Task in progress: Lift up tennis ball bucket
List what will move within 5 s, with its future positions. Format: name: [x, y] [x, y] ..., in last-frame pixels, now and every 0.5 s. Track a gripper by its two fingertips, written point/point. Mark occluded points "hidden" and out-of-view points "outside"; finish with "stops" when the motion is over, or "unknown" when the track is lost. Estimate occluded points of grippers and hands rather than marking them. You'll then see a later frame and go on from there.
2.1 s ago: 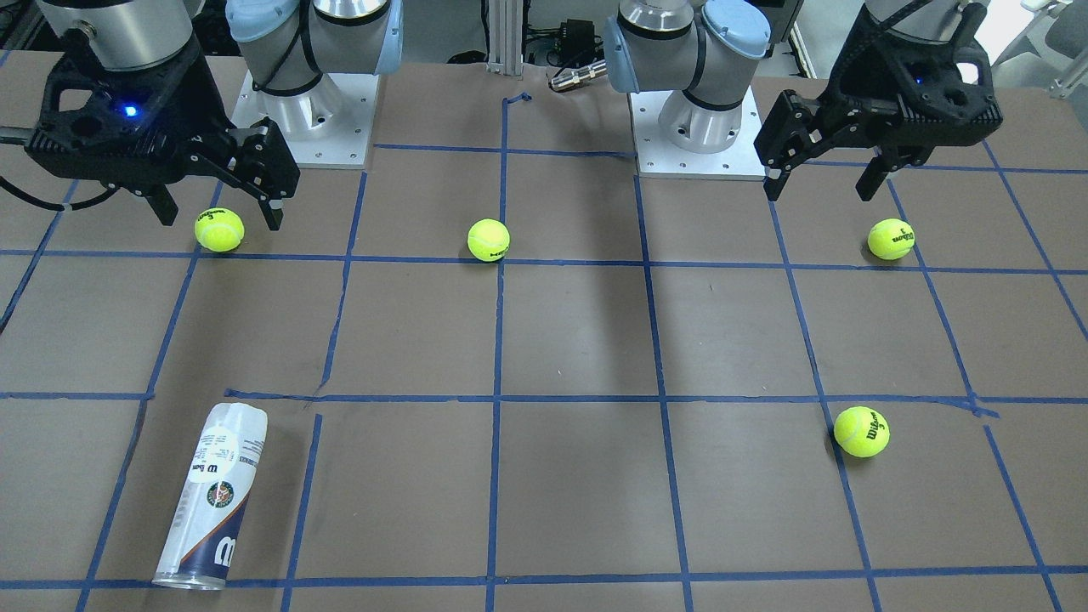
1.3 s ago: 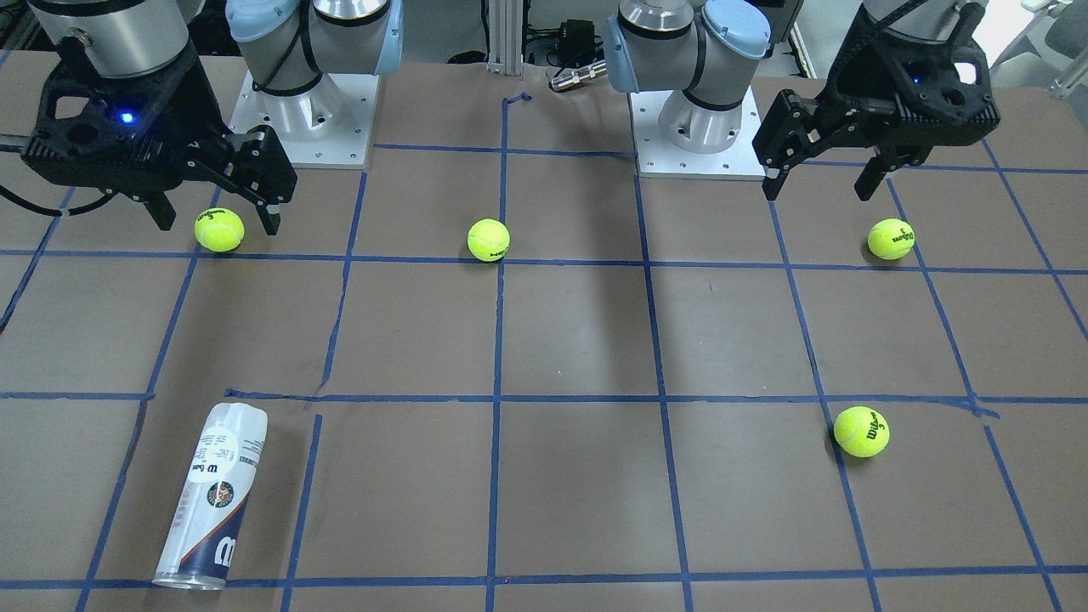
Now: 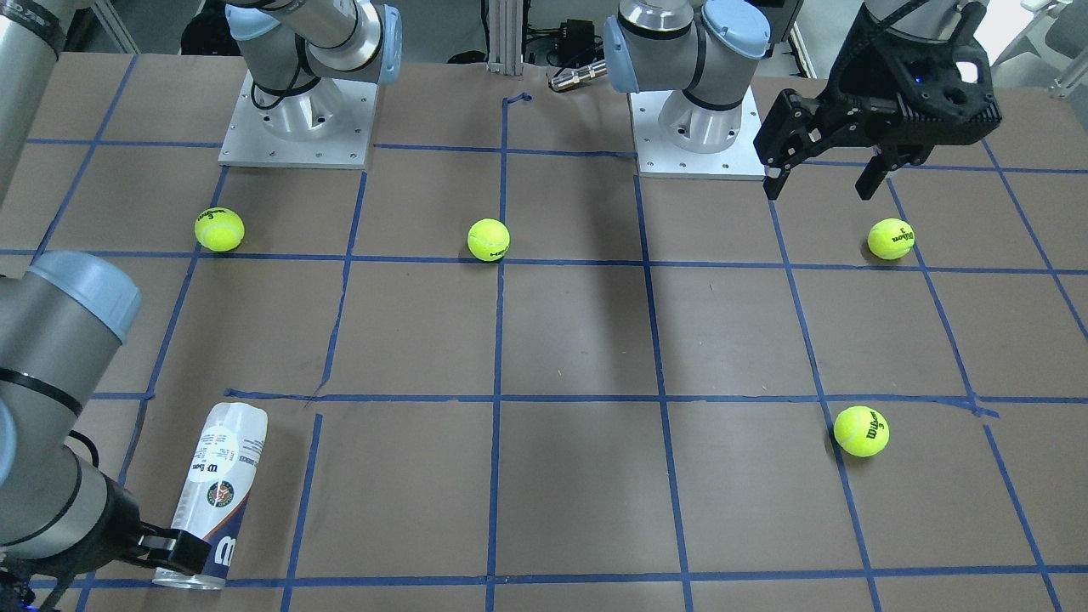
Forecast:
white and blue tennis ball can: [212, 495] [212, 495] [215, 495] [217, 496] [257, 486] [317, 470] [378, 456] [448, 447] [497, 436] [524, 422] [534, 418]
robot's right gripper: [189, 564]/[107, 549] [226, 577]/[151, 565] [241, 570]/[171, 559] [235, 571]/[179, 565] [314, 540]/[257, 543] [400, 488]/[350, 514] [453, 461]/[423, 505] [531, 431]/[522, 476] [564, 414]/[566, 455] [587, 398]/[591, 438] [600, 389]/[602, 430]

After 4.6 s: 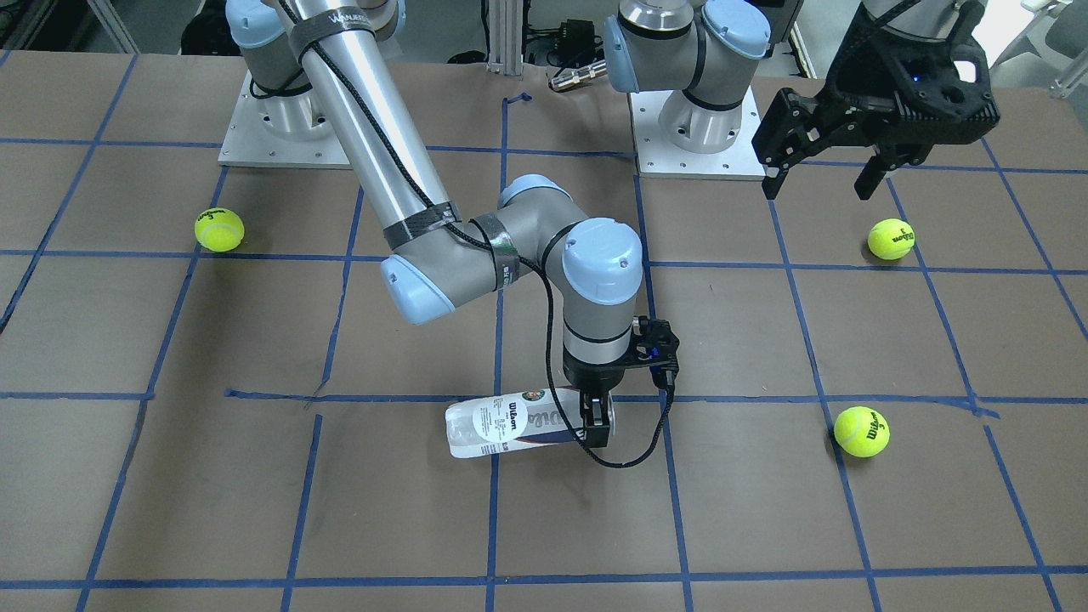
white and blue tennis ball can: [529, 420] [535, 418] [541, 415] [547, 413] [547, 413] [547, 413] [547, 413] [545, 409] [538, 394] [530, 380] [557, 400]
robot's left gripper: [859, 196]/[774, 196] [860, 203]/[775, 203] [833, 225]/[754, 220] [789, 288]/[722, 283] [712, 366]/[662, 358] [672, 409]/[631, 396] [634, 403]/[602, 392] [621, 406]/[593, 397] [603, 402]/[594, 400] [571, 373]/[571, 373] [564, 372]/[564, 372]
robot's right gripper: [589, 396]/[593, 436] [602, 388]/[604, 429] [605, 374]/[608, 431] [553, 397]/[537, 459] [466, 344]/[415, 405] [333, 200]/[256, 251] [256, 159]/[156, 183] [289, 161]/[192, 170] [290, 204]/[193, 210] stops

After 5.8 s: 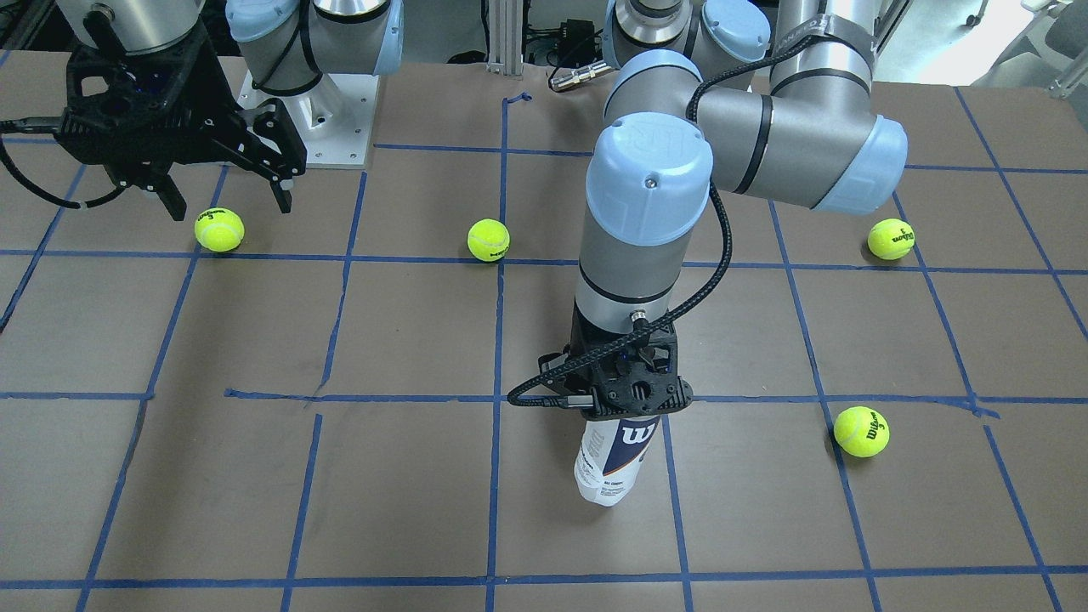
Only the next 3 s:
robot's left gripper: [599, 410]/[599, 410] [594, 421]/[594, 421] [618, 420]/[569, 424] [642, 399]/[557, 401] [663, 261]/[575, 260] [713, 209]/[629, 200] [807, 191]/[718, 180]

